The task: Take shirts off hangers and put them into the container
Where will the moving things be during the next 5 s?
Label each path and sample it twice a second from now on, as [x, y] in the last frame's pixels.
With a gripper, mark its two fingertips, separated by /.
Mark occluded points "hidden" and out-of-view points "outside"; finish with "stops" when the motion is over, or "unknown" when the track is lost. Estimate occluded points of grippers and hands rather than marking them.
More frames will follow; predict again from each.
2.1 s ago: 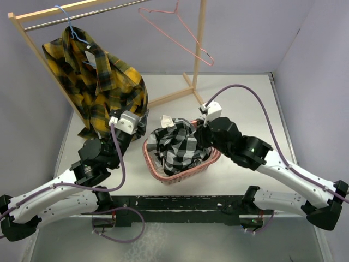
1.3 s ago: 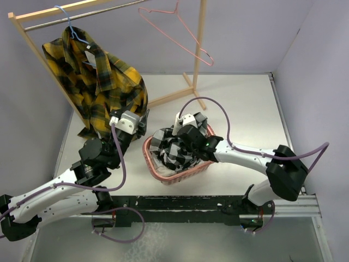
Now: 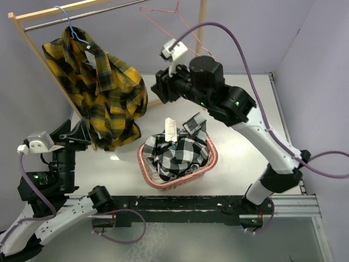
yellow plaid shirt: [99, 88] [99, 88] [99, 88] [100, 88] [106, 86] [114, 85] [126, 86] [126, 90] [125, 92] [124, 91] [122, 86]
blue wire hanger: [87, 50] [87, 50] [87, 50] [88, 49] [95, 43] [104, 39] [114, 38] [115, 43] [115, 45] [114, 45] [115, 42]
robot's left gripper: [71, 118]/[85, 116] [88, 119]/[103, 118] [87, 119]/[102, 118] [86, 118]/[102, 118] [87, 118]/[103, 118] stops
robot's right gripper: [152, 87]/[161, 80] [132, 69]/[139, 61] [125, 69]/[131, 61] [123, 77]/[123, 76] [128, 69]/[128, 69] [137, 55]/[137, 55] [145, 48]/[145, 48] [145, 74]/[150, 70] [142, 58]/[152, 48] [137, 67]/[139, 66] [141, 63]/[141, 63]

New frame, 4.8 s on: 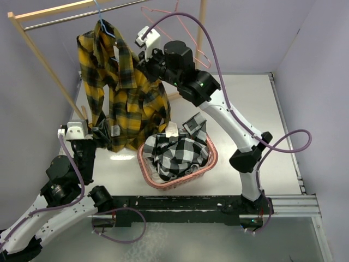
yellow plaid shirt: [121, 90] [125, 79] [130, 76] [142, 83] [150, 93] [151, 106] [149, 116] [148, 117] [150, 117] [151, 112] [143, 102]
blue wire hanger: [112, 46] [120, 34] [126, 33] [140, 47] [151, 62] [150, 84] [145, 102] [144, 104] [143, 105] [138, 97] [129, 83]
robot's left gripper: [88, 118]/[105, 118] [90, 117]/[110, 118] [94, 114]/[119, 118] [100, 96]/[127, 104] [95, 64]/[127, 74] [99, 72]/[129, 82] [93, 84]/[122, 93] [102, 92]/[127, 102] [126, 96]/[126, 96] [117, 91]/[117, 91] [91, 75]/[91, 75]
robot's right gripper: [139, 65]/[139, 65] [145, 55]/[145, 55] [149, 56]/[149, 56] [174, 68]/[174, 68] [188, 87]/[188, 87] [189, 109]/[189, 109] [183, 120]/[183, 120] [182, 120]/[182, 120] [182, 124]/[182, 124] [176, 99]/[188, 87] [189, 85]/[203, 74]

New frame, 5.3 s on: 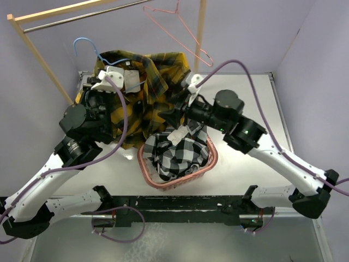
yellow plaid shirt: [137, 96] [139, 98] [139, 99] [137, 100] [145, 106] [149, 109] [145, 109] [131, 120] [130, 129] [130, 132] [130, 132]
blue wire hanger: [123, 73] [125, 76] [124, 79] [121, 82] [129, 94] [132, 105] [125, 110] [121, 109] [138, 122] [152, 131] [154, 128]
robot's left gripper: [90, 77]/[90, 77] [92, 79]/[92, 79] [92, 82]/[92, 82] [90, 87]/[90, 87] [100, 95]/[100, 95] [104, 106]/[104, 106] [98, 111]/[98, 111] [93, 112]/[93, 112] [115, 122]/[115, 122] [128, 123]/[128, 123] [125, 119]/[125, 119]
robot's right gripper: [159, 112]/[167, 100] [147, 116]/[154, 104] [135, 114]/[143, 106] [148, 99]/[152, 97] [177, 90]/[177, 90] [206, 77]/[206, 77] [187, 56]/[187, 56] [163, 77]/[171, 71] [185, 106]/[189, 98] [174, 128]/[176, 122] [174, 131]/[174, 131]

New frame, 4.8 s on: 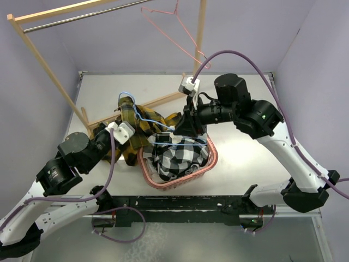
yellow plaid shirt: [130, 132] [131, 133] [130, 138] [129, 140] stops
blue wire hanger: [153, 129] [155, 126] [168, 118] [179, 85] [166, 45] [156, 29] [145, 26] [141, 30] [144, 36] stops
robot's left gripper: [126, 120]/[126, 120] [120, 115]/[126, 120] [104, 120]/[114, 126] [105, 124]/[114, 128] [110, 128]/[119, 132] [108, 128]/[117, 132] [108, 128]/[117, 132] [107, 127]/[120, 133] [111, 120]/[134, 128] [117, 92]/[140, 97] [112, 123]/[130, 123]
robot's right gripper: [174, 132]/[175, 128] [176, 129]/[176, 129] [192, 126]/[192, 126] [209, 103]/[209, 103] [183, 65]/[183, 65] [168, 45]/[168, 45] [158, 42]/[158, 42] [155, 56]/[164, 52] [190, 98]/[208, 89] [196, 131]/[212, 123] [205, 133]/[221, 126]

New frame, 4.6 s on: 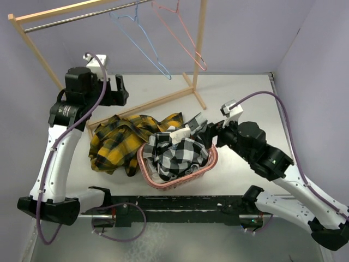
yellow plaid shirt: [127, 141] [127, 141] [127, 141] [127, 142] [128, 143] [129, 143] [130, 130] [136, 102] [142, 73] [144, 62] [143, 66]
robot's left gripper: [108, 93]/[129, 95] [114, 129]/[131, 128] [114, 137]/[131, 133] [122, 149]/[140, 146] [122, 153]/[139, 149] [131, 151]/[131, 151] [117, 119]/[117, 119] [100, 75]/[100, 75] [116, 51]/[116, 51] [105, 24]/[105, 24] [116, 43]/[116, 43]
robot's right gripper: [199, 132]/[216, 124] [206, 134]/[222, 126] [208, 137]/[224, 130] [212, 140]/[228, 132] [210, 140]/[226, 133] [215, 141]/[231, 134] [219, 141]/[235, 135] stops

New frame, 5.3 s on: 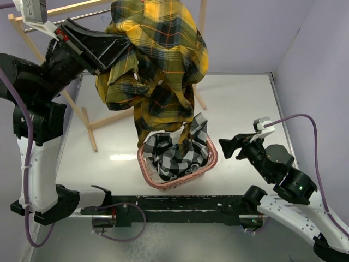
yellow plaid shirt: [155, 63] [159, 83] [162, 104] [168, 125] [172, 136] [172, 139] [184, 144] [193, 149] [187, 151] [182, 151] [181, 151]
black and white checked shirt: [177, 150] [177, 150] [177, 150] [177, 151] [177, 151] [177, 151] [188, 153] [199, 154] [193, 155] [188, 156] [188, 156]
pink plastic basket: [177, 159] [177, 159] [177, 159] [177, 159] [177, 159] [177, 158] [188, 159] [199, 162] [192, 164] [186, 165] [186, 165]
robot's left gripper: [130, 35]/[130, 35] [124, 50]/[124, 50] [146, 75]/[146, 75] [155, 115]/[155, 115] [182, 148]/[182, 148] [179, 152]/[179, 152] [190, 160]/[190, 160] [194, 161]/[207, 169] [180, 151]/[197, 162] [176, 134]/[193, 146] [113, 105]/[136, 111]
robot's right gripper: [220, 139]/[237, 134] [221, 138]/[238, 134] [224, 136]/[242, 133] [238, 133]/[256, 132] [236, 133]/[254, 132] [237, 133]/[256, 132] [237, 133]/[256, 132] [237, 133]/[255, 132] [235, 132]/[254, 131] [234, 131]/[252, 130] [225, 132]/[243, 130]

